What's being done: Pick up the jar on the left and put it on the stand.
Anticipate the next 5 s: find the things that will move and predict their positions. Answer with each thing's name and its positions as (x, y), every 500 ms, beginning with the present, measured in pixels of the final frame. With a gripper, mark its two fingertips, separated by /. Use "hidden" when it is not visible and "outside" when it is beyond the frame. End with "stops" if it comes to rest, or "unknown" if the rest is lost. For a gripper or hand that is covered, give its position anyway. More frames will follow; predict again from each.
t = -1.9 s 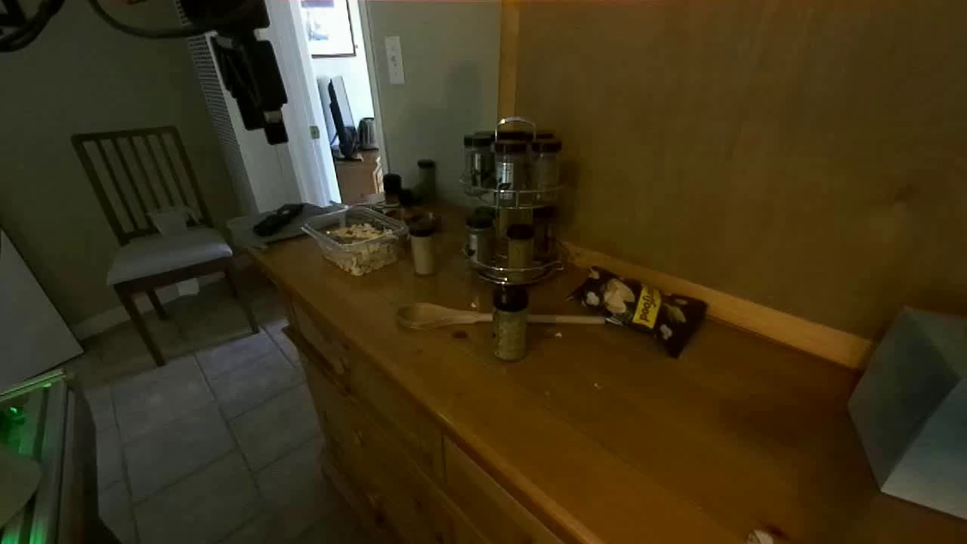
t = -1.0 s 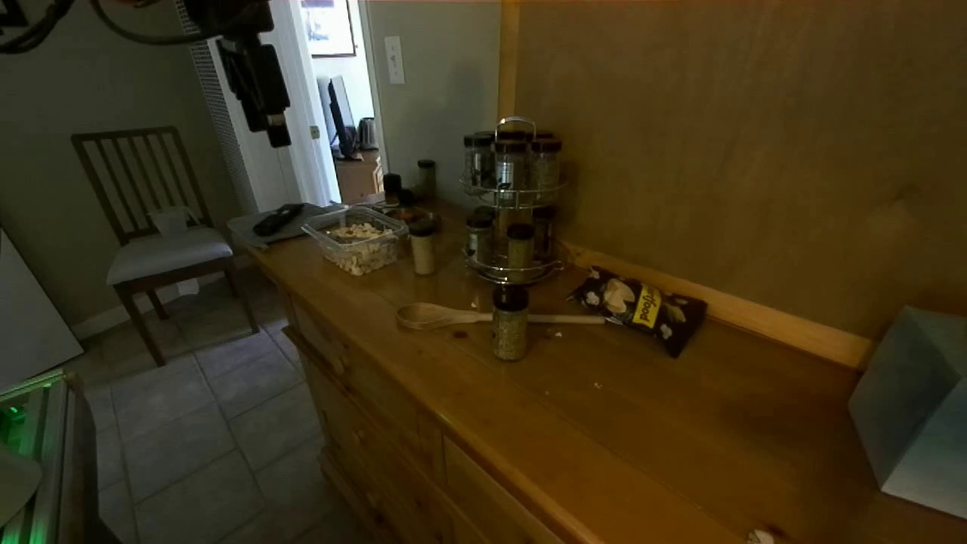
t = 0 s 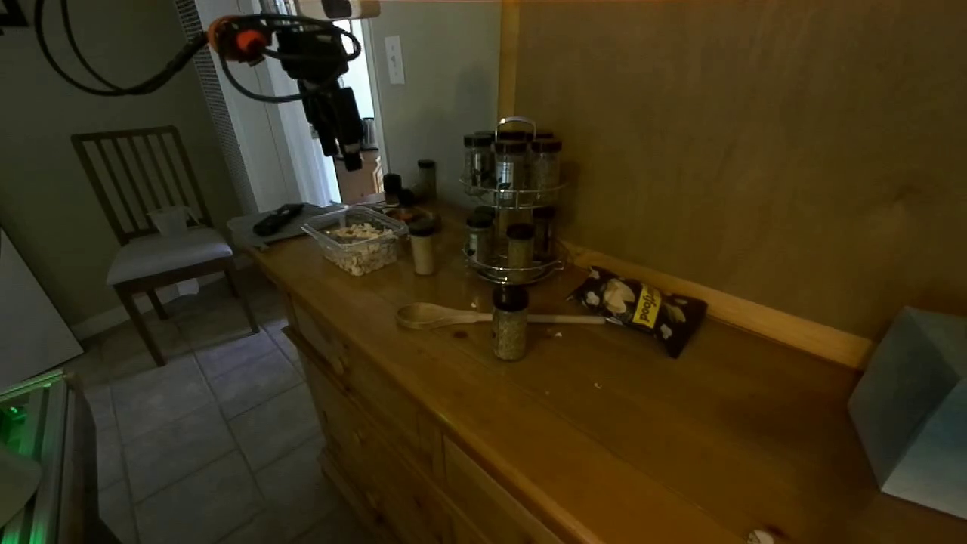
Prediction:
beige spice jar with black lid: (423, 249) (423, 249) (423, 249) (423, 249) (423, 249) (423, 249) (423, 249) (423, 249) (421, 249) (407, 249) (392, 249)
gripper: (355, 169)/(333, 155) (370, 175)/(345, 163) (372, 175)/(347, 163) (374, 188)/(349, 177) (397, 201)/(377, 190) (416, 214)/(401, 203) (422, 225)/(409, 211) (424, 242)/(411, 227) (427, 247)/(416, 234) (426, 247)/(420, 239) (417, 237)/(409, 231)

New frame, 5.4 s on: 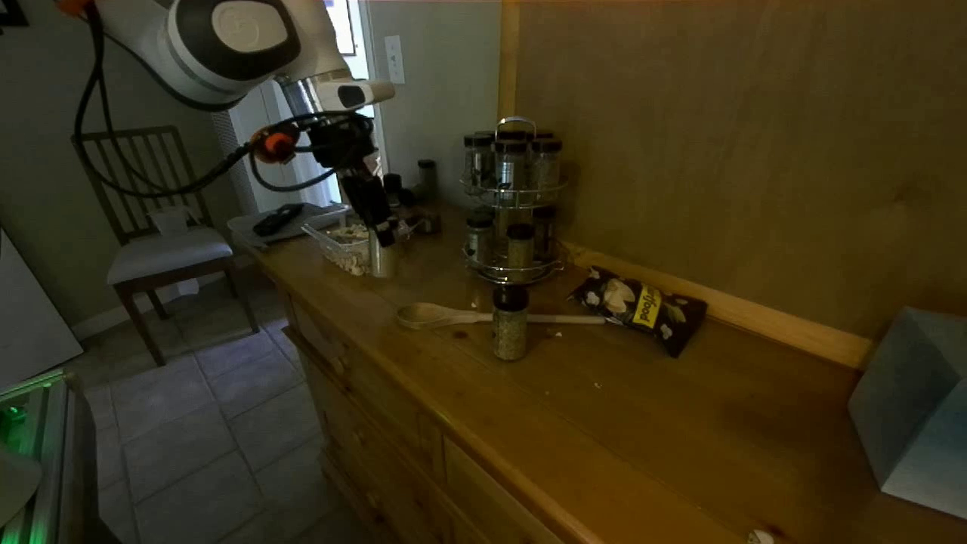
beige spice jar with black lid: (381, 249) (379, 251) (401, 240) (425, 232) (436, 237) (449, 235) (459, 230) (465, 231) (477, 235) (482, 239) (483, 241)
gripper: (389, 244)/(380, 239) (384, 247)/(375, 242) (407, 238)/(398, 233) (431, 220)/(418, 217) (441, 230)/(427, 226) (451, 227)/(436, 224) (465, 223)/(449, 220) (467, 226)/(450, 223) (482, 228)/(465, 226) (486, 233)/(467, 231) (487, 237)/(469, 235)

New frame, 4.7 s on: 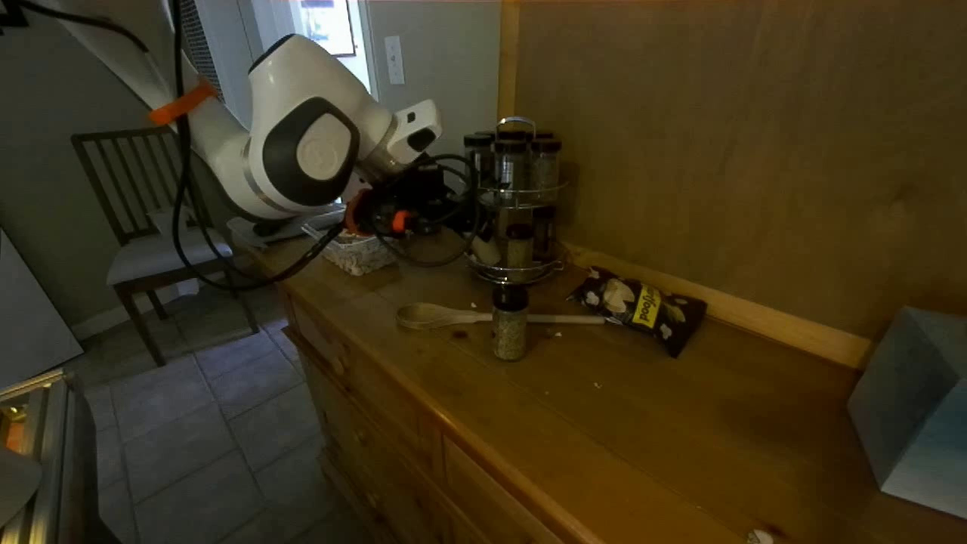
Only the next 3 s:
gripper: (486, 236)/(467, 234) (488, 237)/(469, 235) (490, 242)/(472, 239) (491, 245)/(474, 240) (495, 252)/(471, 241) (487, 265)/(459, 249) (452, 273)/(427, 255)

